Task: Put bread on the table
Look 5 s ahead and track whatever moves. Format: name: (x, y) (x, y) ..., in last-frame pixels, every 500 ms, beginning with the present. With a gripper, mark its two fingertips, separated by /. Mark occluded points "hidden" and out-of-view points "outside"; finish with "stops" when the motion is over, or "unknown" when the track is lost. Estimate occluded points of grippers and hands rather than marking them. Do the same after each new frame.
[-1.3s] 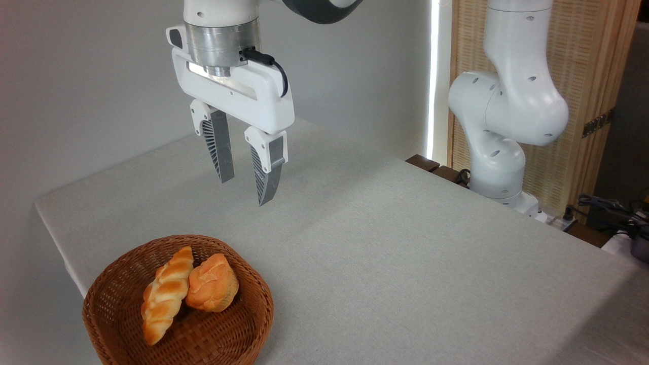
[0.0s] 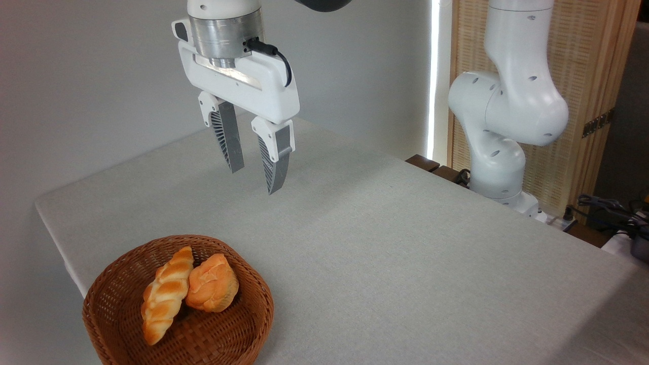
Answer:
round orange bread roll: (212, 284) (212, 284) (212, 284) (212, 284) (212, 284) (212, 284) (212, 284) (212, 284) (209, 282) (210, 282) (220, 269)
robot gripper: (238, 170)/(275, 192) (236, 169)/(273, 190) (235, 167)/(272, 189) (234, 172)/(271, 193) (233, 179)/(270, 200) (225, 207)/(253, 231) (213, 248)/(224, 278) (206, 269)/(215, 299) (200, 278)/(207, 304) (200, 279)/(207, 301) (216, 255)/(223, 274)

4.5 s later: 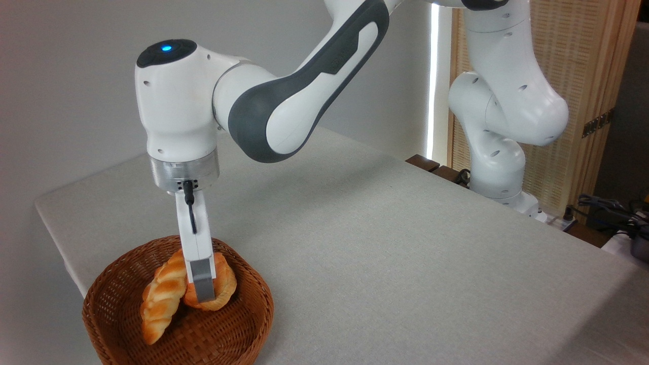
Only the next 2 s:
round orange bread roll: (210, 282) (220, 269) (237, 243) (256, 247) (275, 252)
robot gripper: (200, 279)/(207, 301) (216, 255)/(223, 274) (232, 228)/(244, 244) (250, 222)/(271, 241) (267, 216)/(298, 238)

